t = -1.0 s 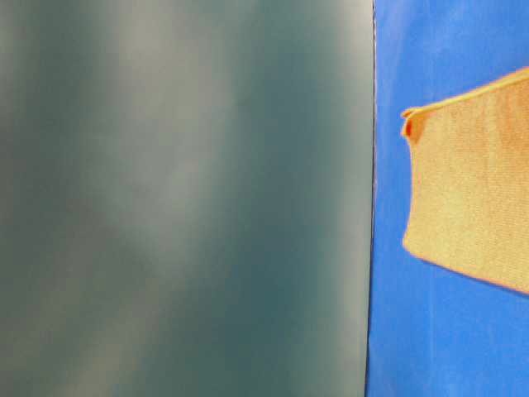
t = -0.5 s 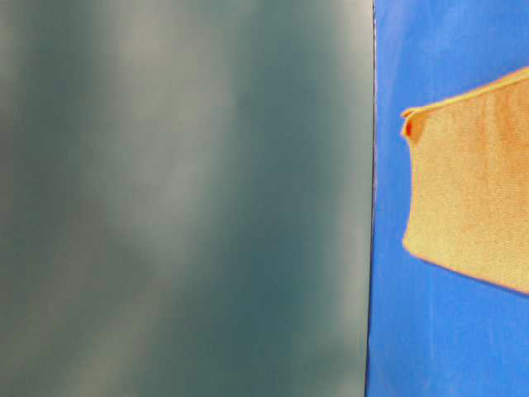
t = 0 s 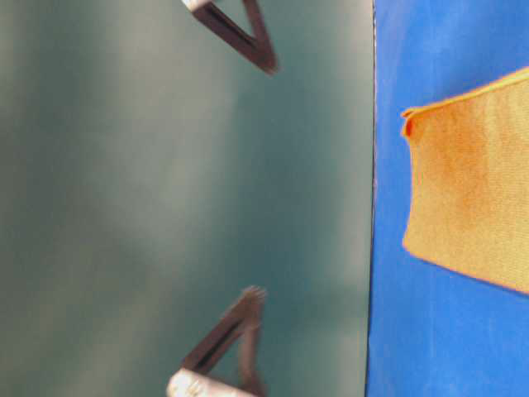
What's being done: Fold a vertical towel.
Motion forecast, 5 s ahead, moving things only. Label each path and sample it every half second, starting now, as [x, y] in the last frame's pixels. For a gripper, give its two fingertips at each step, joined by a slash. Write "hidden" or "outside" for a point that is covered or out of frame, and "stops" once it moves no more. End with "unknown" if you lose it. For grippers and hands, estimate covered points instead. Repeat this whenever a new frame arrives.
orange towel: [478, 182] [478, 182] [478, 182] [477, 181] [464, 187] [449, 190] [438, 187] [427, 185] [458, 182] [475, 180] [478, 179]
left gripper: [262, 292]/[250, 289] [360, 253]/[352, 251] [423, 232]/[417, 230] [426, 236]/[421, 233] [391, 238]/[386, 235] [361, 242]/[356, 239] [348, 249]/[342, 246] [337, 256]/[331, 253] [420, 264]/[412, 259] [473, 278]/[459, 270] [487, 300]/[463, 285]
right gripper: [272, 72]/[275, 67] [357, 112]/[361, 106] [413, 131]/[417, 126] [418, 127]/[421, 123] [387, 129]/[390, 125] [356, 129]/[359, 125] [335, 127]/[338, 122] [317, 124]/[320, 119] [385, 111]/[389, 105] [427, 98]/[436, 91] [436, 86]/[453, 76]

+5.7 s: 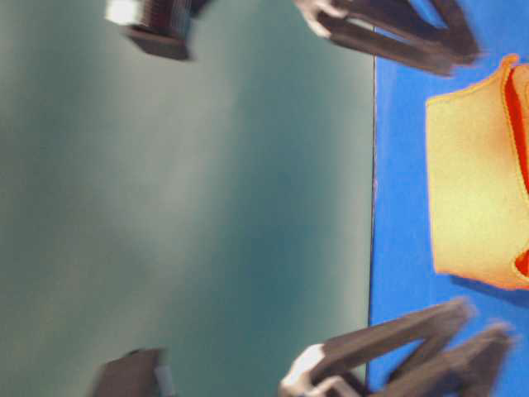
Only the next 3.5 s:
left gripper: [508, 331]/[468, 306] [251, 380]/[243, 339] outside outside outside outside outside outside
right gripper: [448, 70]/[477, 56] [236, 56]/[245, 46] outside outside outside outside outside outside

